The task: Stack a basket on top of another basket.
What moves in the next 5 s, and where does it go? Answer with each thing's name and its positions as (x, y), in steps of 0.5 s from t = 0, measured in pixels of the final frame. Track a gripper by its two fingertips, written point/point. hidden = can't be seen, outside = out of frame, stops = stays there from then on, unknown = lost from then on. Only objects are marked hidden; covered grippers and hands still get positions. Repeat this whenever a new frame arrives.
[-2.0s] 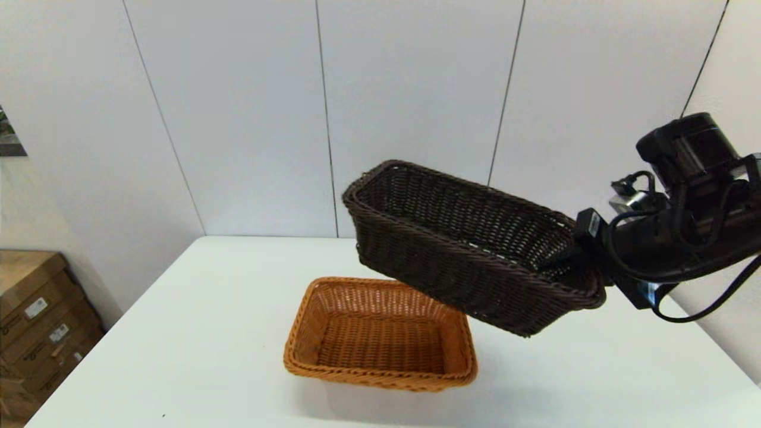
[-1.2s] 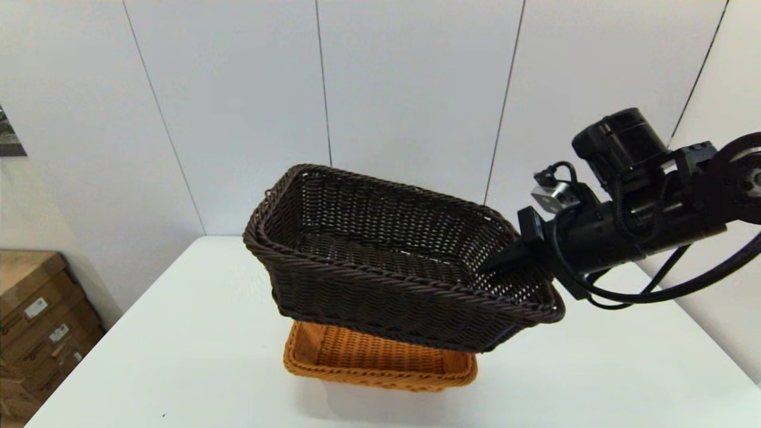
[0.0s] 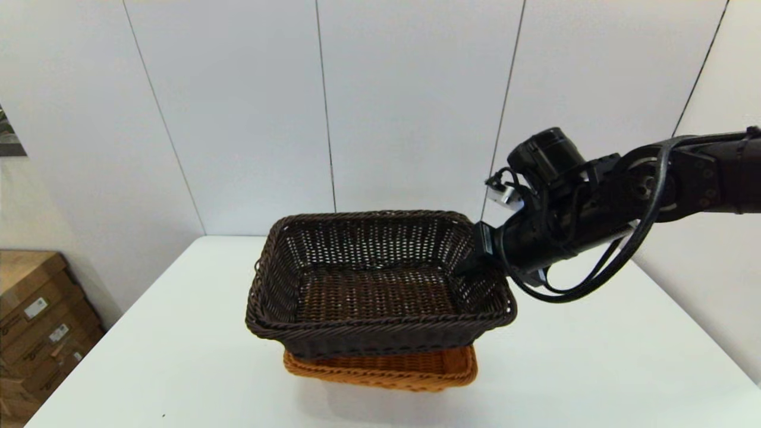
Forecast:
dark brown wicker basket: (379, 285) (378, 283) (376, 276) (374, 270) (368, 285) (364, 294) (370, 297) (370, 303) stops
robot's right gripper: (455, 272)/(464, 276) (450, 271)/(458, 274) (448, 270)/(456, 274) (448, 269)/(456, 274) (441, 283)/(450, 288) (440, 289)/(448, 295) (444, 292)/(453, 297) (443, 299)/(451, 304) (441, 302)/(450, 307) stops

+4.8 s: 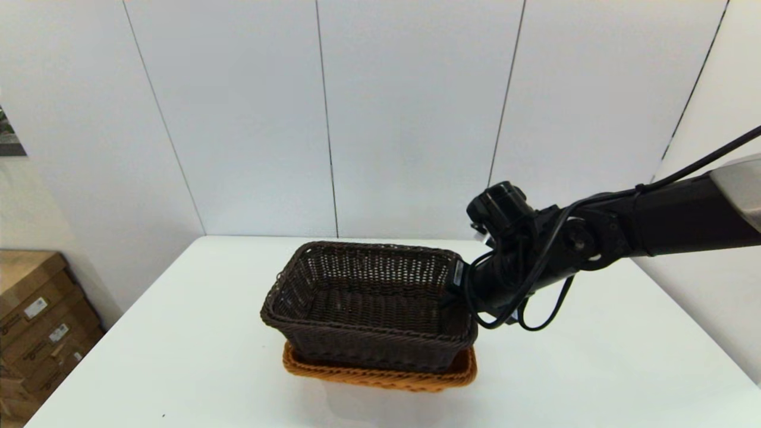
robot's right gripper: (441, 304)/(450, 309) (441, 305)/(450, 310) (441, 305)/(450, 310) (441, 304)/(449, 309) (440, 300)/(448, 305) (442, 301)/(450, 305) (446, 299)/(454, 304) (440, 296)/(461, 308) (432, 288)/(469, 309) (451, 246)/(498, 266) (566, 236)/(628, 244)

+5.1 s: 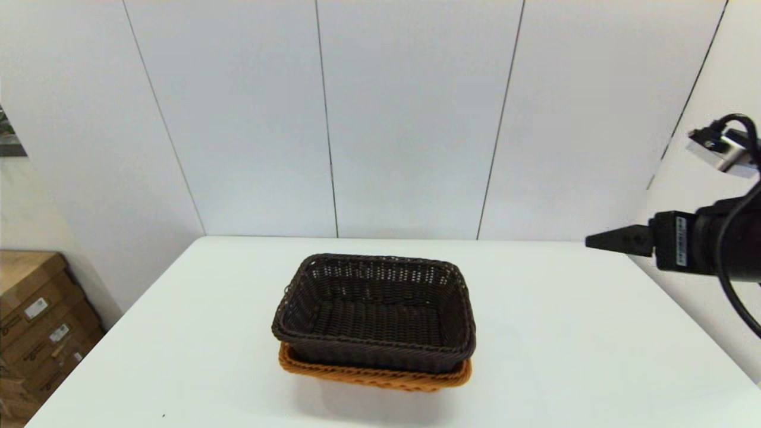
robot's right gripper: (583, 239)/(647, 248) (652, 261)/(725, 275) (727, 318)/outside outside outside outside outside outside outside stops

